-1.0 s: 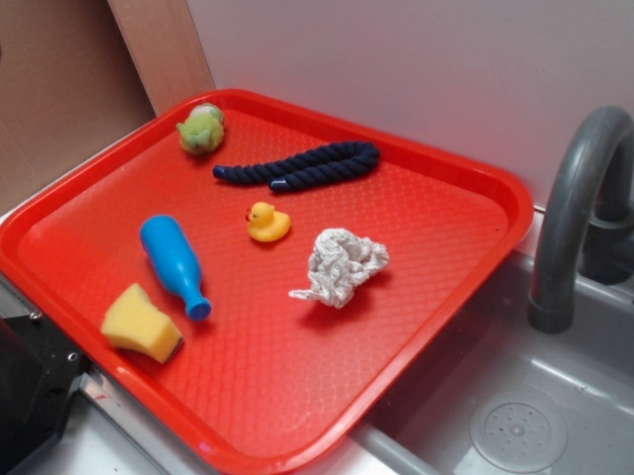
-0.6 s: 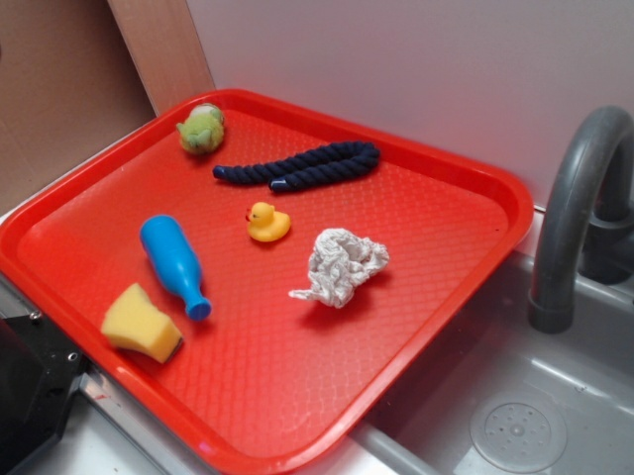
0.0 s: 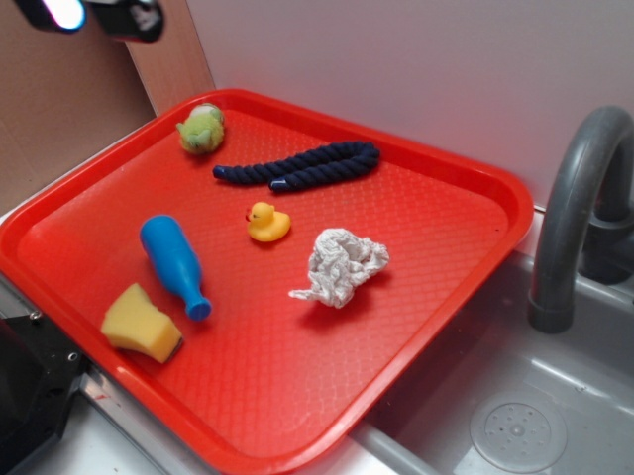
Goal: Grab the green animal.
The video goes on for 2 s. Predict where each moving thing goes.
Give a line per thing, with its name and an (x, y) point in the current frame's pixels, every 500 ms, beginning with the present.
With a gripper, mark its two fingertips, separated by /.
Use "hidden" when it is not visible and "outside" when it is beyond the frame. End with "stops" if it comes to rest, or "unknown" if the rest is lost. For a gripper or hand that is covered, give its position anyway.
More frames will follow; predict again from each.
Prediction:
green plush animal: (202, 130) (201, 130) (193, 129) (185, 129) (177, 129)
black robot gripper: (75, 29)/(120, 37) (125, 35)/(174, 43) (139, 65)/(180, 73) (152, 96)/(186, 103) (166, 127)/(192, 133)

